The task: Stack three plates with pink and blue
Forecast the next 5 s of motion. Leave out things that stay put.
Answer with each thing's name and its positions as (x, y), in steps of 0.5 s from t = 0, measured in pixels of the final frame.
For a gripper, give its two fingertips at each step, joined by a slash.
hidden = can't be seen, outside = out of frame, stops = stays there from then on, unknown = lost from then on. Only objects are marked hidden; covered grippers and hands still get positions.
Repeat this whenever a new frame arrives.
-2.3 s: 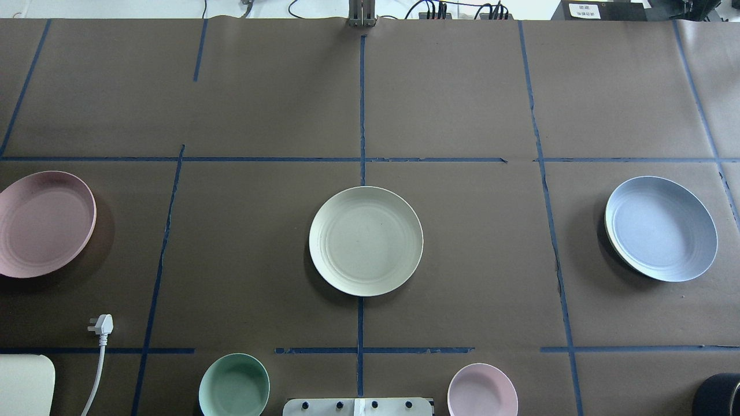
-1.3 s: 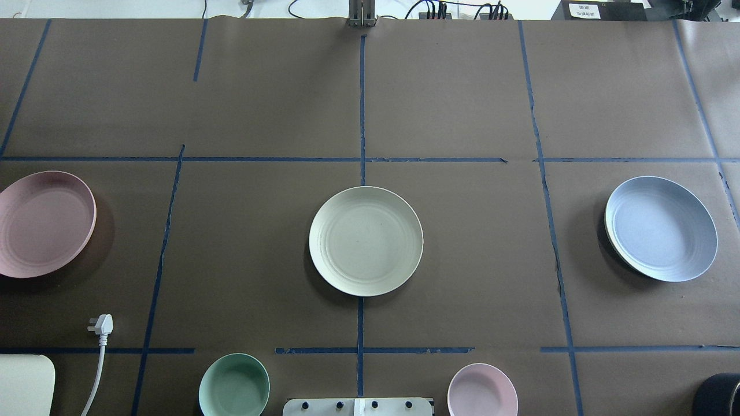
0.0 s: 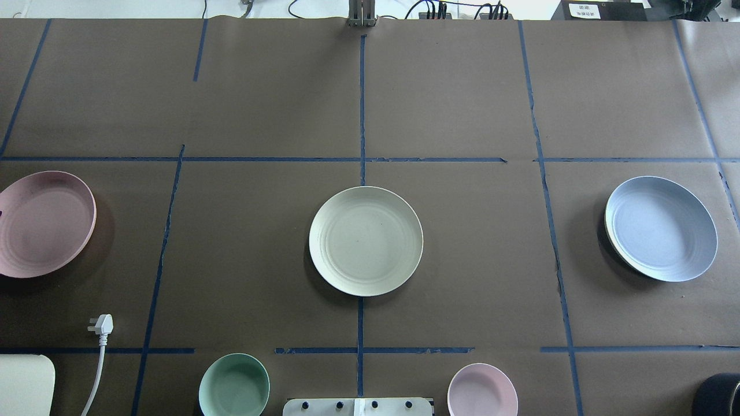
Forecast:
pink plate: (44, 224) (44, 224) (49, 221) (149, 220) (249, 219) (349, 218) (364, 229) (369, 240) stops
robot's left gripper: outside outside outside (63, 189)/(65, 189) (223, 194)/(225, 193) (299, 221)/(301, 220) (307, 230)/(311, 230) (290, 219)/(325, 212) (283, 206)/(322, 197) stops
robot's right gripper: outside outside outside outside outside outside outside outside (711, 215)/outside (690, 224)/(722, 223) (685, 228)/(702, 227)

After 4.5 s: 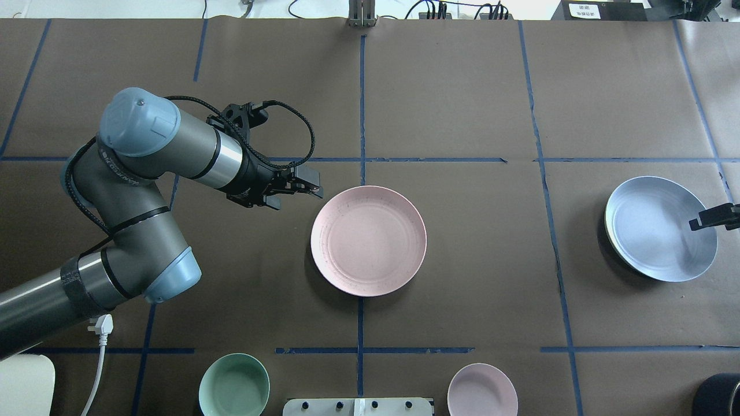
blue plate: (661, 229) (654, 227) (606, 215) (498, 215) (390, 216) (365, 223) (367, 232) (369, 239) stops
robot's left gripper: (282, 205)/(321, 195) (280, 206)/(319, 196) (281, 203)/(320, 193) (280, 196)/(319, 185) (278, 187)/(317, 175) (277, 186)/(317, 175) (258, 186)/(297, 174) (160, 158)/(199, 154) outside/(39, 137) outside outside
robot's right gripper: (689, 225)/(721, 224) (686, 228)/(700, 227) (650, 206)/(651, 206) (500, 200)/(502, 201) (424, 217)/(426, 217) (413, 225)/(423, 227) (447, 218)/(472, 225) (579, 173)/(619, 178) (718, 157)/outside outside outside

